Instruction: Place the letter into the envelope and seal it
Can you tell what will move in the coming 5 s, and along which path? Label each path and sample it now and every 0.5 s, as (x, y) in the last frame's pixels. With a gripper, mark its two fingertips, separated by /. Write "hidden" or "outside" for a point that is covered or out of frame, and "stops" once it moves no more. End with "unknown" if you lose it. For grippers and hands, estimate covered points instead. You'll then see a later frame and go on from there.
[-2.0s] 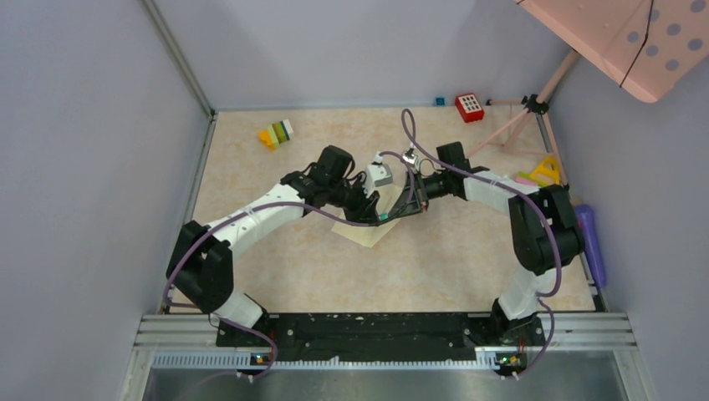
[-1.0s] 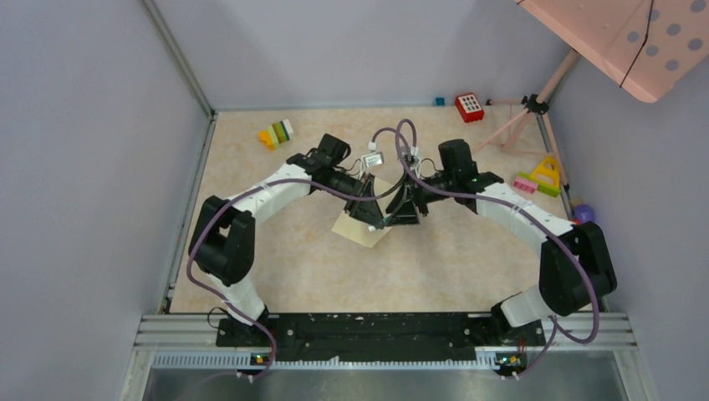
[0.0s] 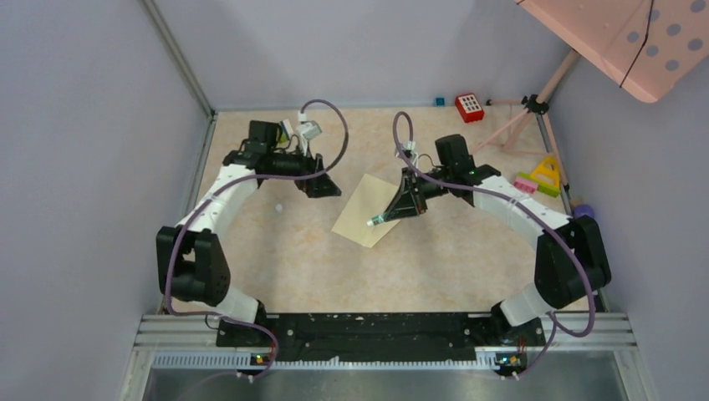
green and white glue stick: (378, 219) (377, 214) (377, 215) (378, 216) (378, 216) (377, 212) (381, 183) (383, 168) stops
small white glue cap: (279, 207) hidden hidden hidden hidden hidden (350, 154) (359, 156) (368, 160) stops
robot's left gripper: (330, 179)/(341, 192) (273, 190)/(295, 203) (272, 201)/(288, 210) (275, 204)/(286, 210) (276, 205)/(282, 208) (289, 202)/(292, 203) (332, 152)/(333, 152) (358, 151)/(358, 151) (365, 155)/(365, 155) stops
robot's right gripper: (384, 217)/(384, 215) (383, 211)/(383, 209) (384, 213)/(384, 211) (384, 214)/(384, 212) (384, 214)/(384, 212) (384, 210)/(384, 208) (392, 177)/(392, 175) (389, 167)/(389, 166) stops

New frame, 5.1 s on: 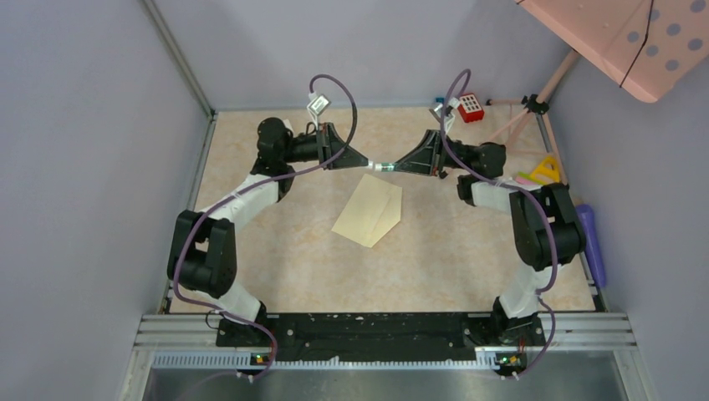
green and white glue stick: (385, 167) (385, 166) (385, 166) (385, 166) (385, 166) (383, 167) (383, 168) (381, 167) (377, 167) (374, 172) (373, 186)
small white glue cap: (370, 164) (371, 166) (372, 167) (369, 166) (368, 165) (370, 166) (372, 167) (370, 167) (368, 167) (369, 174) (380, 193)
robot's left gripper: (368, 160)/(367, 160) (369, 164)/(369, 164) (369, 164)/(369, 164) (365, 162)/(365, 162) (365, 161)/(366, 161) (368, 162)/(368, 163) (370, 164)/(370, 164) (369, 164)/(369, 164) (366, 164)/(367, 164) (363, 168)/(364, 169) (374, 194)/(374, 194)
robot's right gripper: (395, 165)/(393, 165) (395, 165)/(394, 164) (394, 166)/(393, 165) (395, 165)/(394, 164) (393, 166)/(392, 165) (392, 167)/(390, 166) (391, 168)/(390, 167) (387, 166)/(387, 165) (381, 166)/(380, 165) (376, 169)/(376, 168) (348, 176)/(347, 174)

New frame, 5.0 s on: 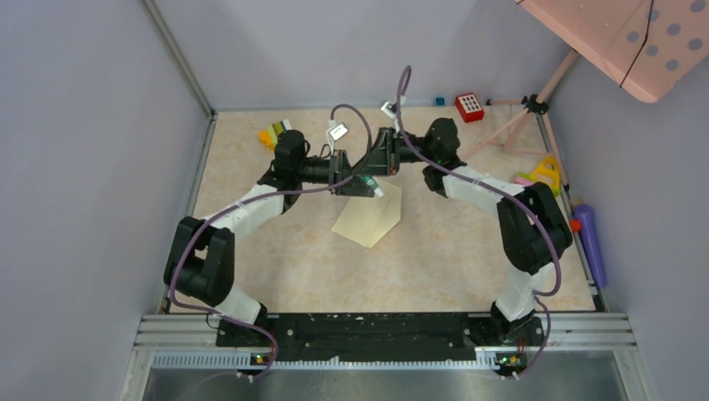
green and white glue stick: (373, 186) (373, 182) (393, 179) (427, 184) (435, 189) stops
small white glue cap: (380, 194) (380, 188) (399, 186) (429, 191) (438, 196) (437, 195) (434, 195) hidden hidden hidden hidden
robot's left gripper: (373, 192)/(373, 192) (372, 186)/(373, 186) (351, 174)/(364, 173) (328, 177)/(349, 179) (327, 194)/(349, 196) (330, 205)/(351, 206) (332, 210)/(353, 210) (345, 214)/(364, 214) (354, 218)/(372, 219) (346, 199)/(366, 201) (347, 201)/(366, 204)
robot's right gripper: (350, 173)/(349, 172) (349, 170)/(349, 169) (377, 158)/(378, 157) (418, 178)/(421, 177) (429, 177)/(433, 177) (422, 176)/(437, 174) (412, 151)/(432, 145) (408, 207)/(412, 207) (420, 217)/(423, 216) (415, 202)/(417, 202) (406, 201)/(408, 201)

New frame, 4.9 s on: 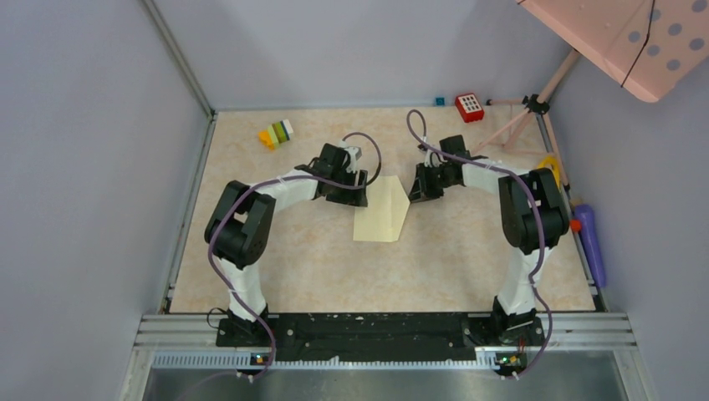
robot's left gripper: (347, 201)/(366, 204) (356, 203)/(361, 204) (362, 204)/(367, 204) (363, 204)/(368, 204) (378, 209)/(381, 208) (387, 215)/(387, 215) (382, 213)/(382, 213) (376, 205)/(376, 205) stops
robot's right gripper: (408, 201)/(409, 201) (399, 197)/(401, 197) (387, 206)/(388, 206) (384, 204)/(384, 204) (384, 204)/(384, 204) (384, 204)/(384, 204) (384, 204)/(384, 204) (384, 203)/(384, 203) (382, 203)/(383, 203) (392, 203)/(393, 203) (395, 203)/(396, 203)

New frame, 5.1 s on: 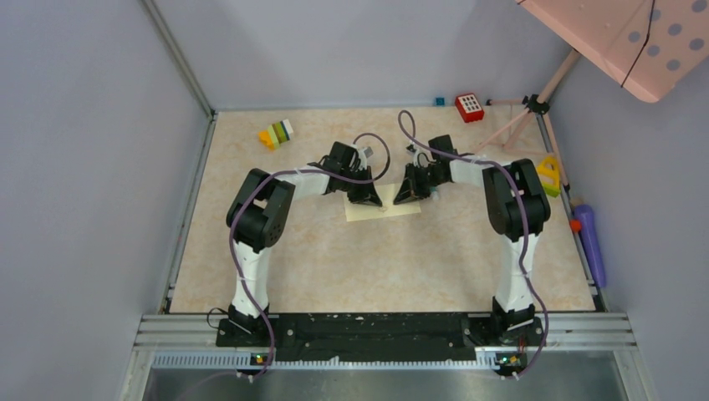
robot's left gripper: (381, 205)/(381, 205) (381, 205)/(381, 205) (381, 205)/(381, 205) (381, 205)/(381, 205) (371, 204)/(371, 204) (362, 204)/(362, 204) (360, 201)/(360, 201) (370, 213)/(370, 213) stops
robot's right gripper: (394, 203)/(394, 203) (383, 198)/(383, 198) (387, 199)/(388, 200) (389, 206)/(389, 206) (389, 206)/(389, 206) (389, 206)/(389, 206) (389, 206)/(389, 206) (389, 206)/(389, 206) (384, 200)/(384, 200) (372, 197)/(372, 198) (371, 191)/(372, 191)

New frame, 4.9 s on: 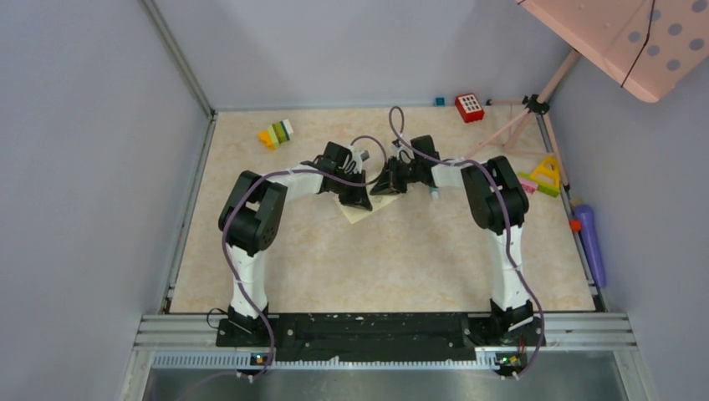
robot's left gripper: (371, 209)/(371, 209) (371, 209)/(371, 209) (371, 209)/(371, 209) (372, 207)/(372, 207) (372, 207)/(372, 207) (372, 207)/(372, 207) (373, 207)/(373, 207) (382, 181)/(383, 181) (380, 193)/(380, 193) (378, 192)/(378, 192) (371, 191)/(371, 191)
robot's right gripper: (371, 193)/(371, 193) (372, 190)/(372, 190) (368, 195)/(368, 195) (373, 193)/(373, 193) (384, 185)/(384, 186) (384, 183)/(384, 183) (388, 194)/(388, 194) stops

